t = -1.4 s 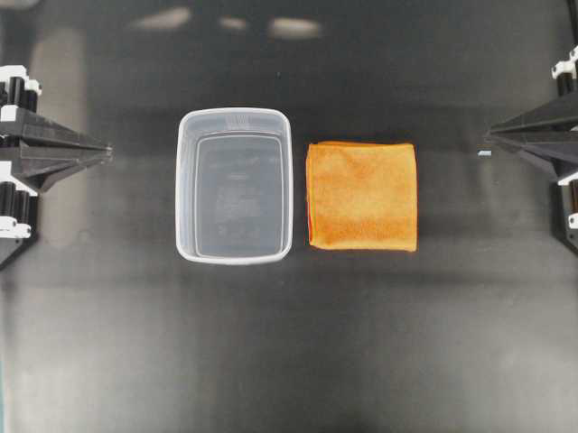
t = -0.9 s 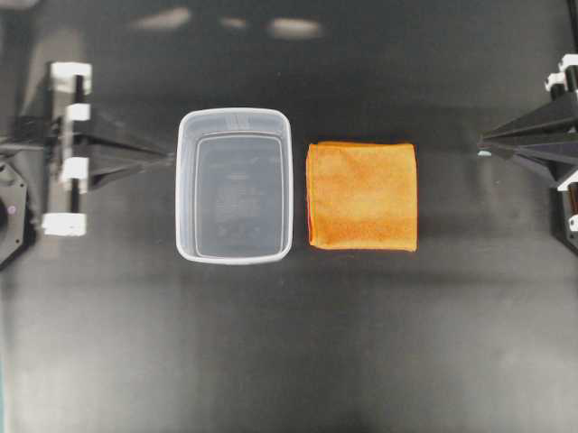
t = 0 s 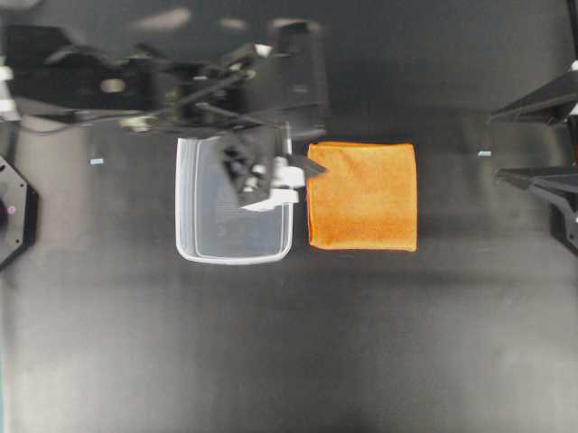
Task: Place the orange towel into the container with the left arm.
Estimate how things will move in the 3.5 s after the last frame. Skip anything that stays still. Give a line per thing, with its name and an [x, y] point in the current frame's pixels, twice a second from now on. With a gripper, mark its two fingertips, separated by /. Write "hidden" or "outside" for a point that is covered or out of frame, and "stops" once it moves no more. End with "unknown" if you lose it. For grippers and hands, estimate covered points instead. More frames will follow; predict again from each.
orange towel: [362, 196] [362, 196] [362, 196] [362, 201] [363, 171] [243, 172] [238, 178] [237, 196]
robot's left gripper: [315, 115]/[321, 169] [369, 138]/[365, 199] [371, 162]/[366, 217] [360, 188]/[357, 209] [371, 164]/[370, 173] [249, 161]/[247, 171] [240, 169]/[239, 179] [243, 145]/[234, 211]
robot's right gripper: [506, 182]/[494, 112] [538, 174]/[521, 100] [537, 176]/[521, 102] [537, 177]/[520, 103] [554, 175]/[537, 101] [562, 175]/[544, 102] stops

